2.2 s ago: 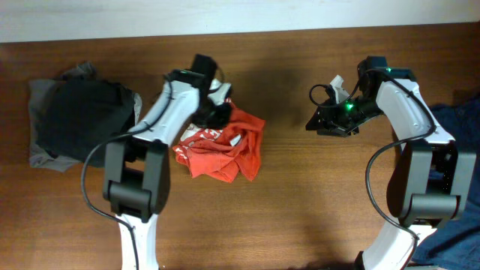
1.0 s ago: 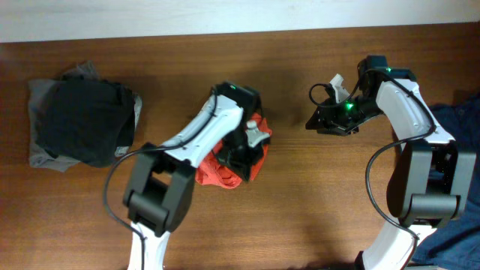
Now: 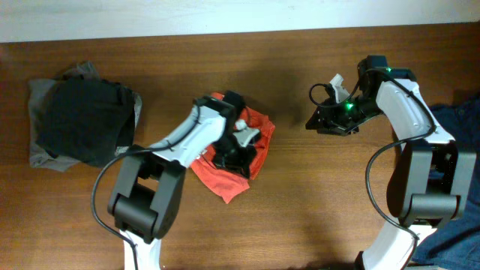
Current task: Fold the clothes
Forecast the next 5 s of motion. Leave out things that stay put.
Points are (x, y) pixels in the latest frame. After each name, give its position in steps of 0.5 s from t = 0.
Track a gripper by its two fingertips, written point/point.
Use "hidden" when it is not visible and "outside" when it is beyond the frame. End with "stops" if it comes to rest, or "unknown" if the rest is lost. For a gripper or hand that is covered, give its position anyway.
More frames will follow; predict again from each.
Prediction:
red T-shirt with white lettering: (228, 144) (226, 144) (226, 144) (226, 144) (226, 144) (226, 144) (227, 144) (234, 142) (240, 141) (243, 141) (250, 138)
robot's left gripper: (250, 176)/(250, 176) (202, 117)/(202, 117) (257, 133)/(257, 133) (239, 110)/(246, 110) (191, 137)/(196, 137) (174, 148)/(181, 147) (198, 158)/(200, 157) (204, 130)/(210, 129) (167, 143)/(189, 131) (192, 151)/(215, 136) (228, 146)/(243, 132)
robot's right gripper: (307, 126)/(318, 130) (281, 129)/(291, 130) (296, 120)/(305, 122) (285, 120)/(294, 122) (275, 127)/(279, 127) (268, 116)/(274, 114) (264, 133)/(265, 133) (274, 154)/(275, 154) (275, 128)/(276, 127) (275, 142)/(276, 141) (275, 143)/(276, 143)

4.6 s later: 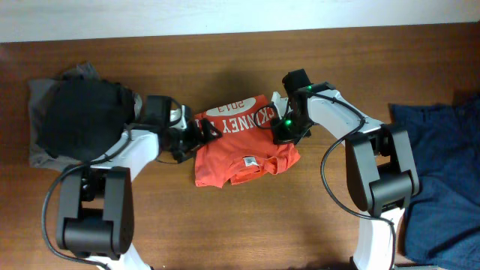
red T-shirt with white lettering: (243, 141) (252, 138) (243, 135) (139, 58) (95, 76) (81, 104) stops
robot's left gripper: (199, 150)/(222, 135) (233, 145)/(245, 134) (238, 142)/(242, 140) (120, 35)/(123, 33) (69, 123)/(73, 108) (17, 143)/(21, 114) (102, 110)/(152, 126) (112, 110)/(157, 125) (117, 110)/(160, 124) stops
robot's right gripper: (275, 142)/(276, 142) (275, 143)/(276, 143) (293, 155)/(293, 155) (310, 124)/(312, 124) (311, 131)/(312, 130) (309, 127)/(310, 127) (322, 104)/(363, 91) (321, 103)/(363, 91) (343, 114)/(392, 103) (334, 176)/(375, 168) (321, 178)/(358, 169)

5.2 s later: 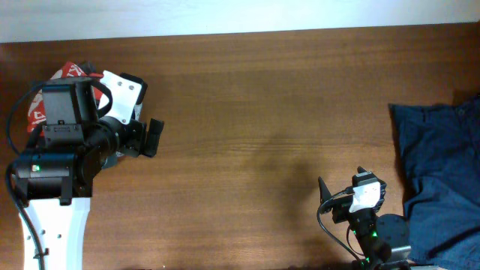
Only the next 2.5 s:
robot's left gripper: (116, 110)/(159, 124) (112, 113)/(156, 127) (108, 126)/(155, 138) (126, 171)/(168, 179) (129, 169)/(171, 176) (129, 169)/(171, 176)

